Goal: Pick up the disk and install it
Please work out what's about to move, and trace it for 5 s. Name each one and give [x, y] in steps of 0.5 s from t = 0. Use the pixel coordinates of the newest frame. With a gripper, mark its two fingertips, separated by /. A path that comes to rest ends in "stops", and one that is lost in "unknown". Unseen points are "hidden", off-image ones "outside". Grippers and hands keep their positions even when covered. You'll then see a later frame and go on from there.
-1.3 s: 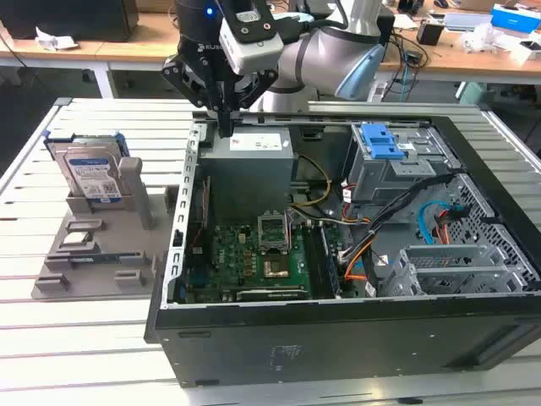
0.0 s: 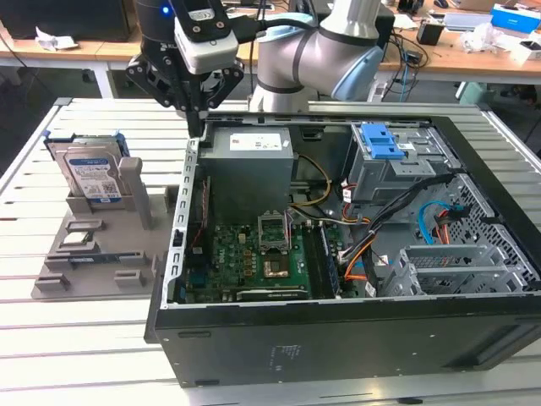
gripper: [201, 134]/[200, 134] [191, 134]/[191, 134] [182, 134]/[181, 134] [175, 134]/[175, 134] [166, 134]/[166, 134] [159, 134]/[158, 134] [150, 134]/[149, 134] [143, 134]/[142, 134] [135, 134]/[134, 134] [127, 134]/[126, 134] [120, 135]/[119, 135]

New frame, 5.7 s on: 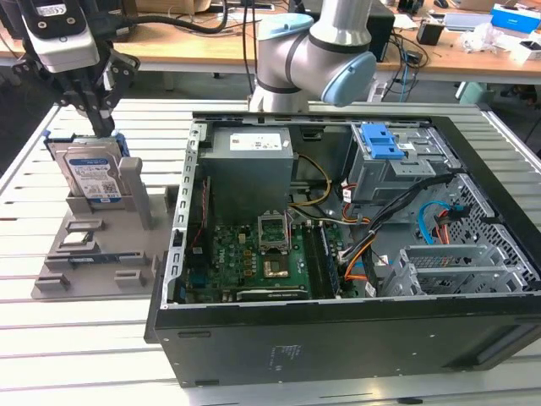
gripper: [108, 135]/[107, 135] [99, 135]/[98, 135] [90, 135]/[89, 135] [82, 135]/[81, 135] [71, 135]/[71, 135] [59, 135]/[58, 135] [52, 131]/[51, 131] [51, 125]/[50, 125] [47, 122]/[46, 122] stops

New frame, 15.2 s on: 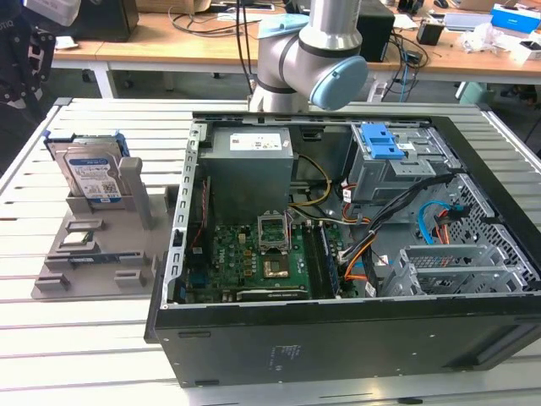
gripper: [38, 122]/[38, 122] [38, 122]/[38, 122] [38, 122]/[37, 123] [37, 122]/[37, 123] [37, 122]/[37, 123] [37, 123]/[37, 123] [36, 123]/[36, 123] [36, 123]/[36, 123] [38, 122]/[35, 125] [42, 116]/[30, 130] [44, 113]/[29, 130]

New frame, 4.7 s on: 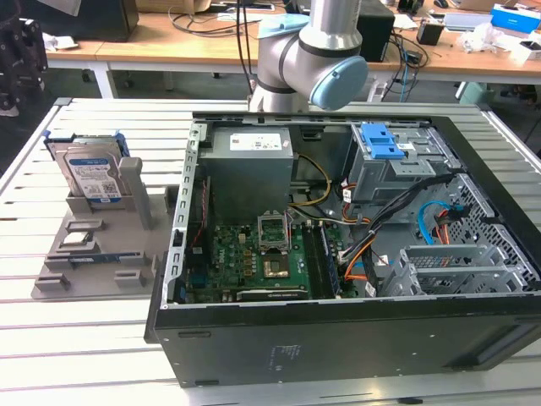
gripper: [43, 114]/[28, 131] [46, 111]/[31, 129] [53, 106]/[39, 122] [58, 105]/[45, 121] [61, 108]/[48, 124] [63, 112]/[51, 128] [66, 116]/[53, 133] [68, 121]/[56, 138] [71, 127]/[59, 144] [75, 128]/[65, 144] [82, 141]/[74, 157]

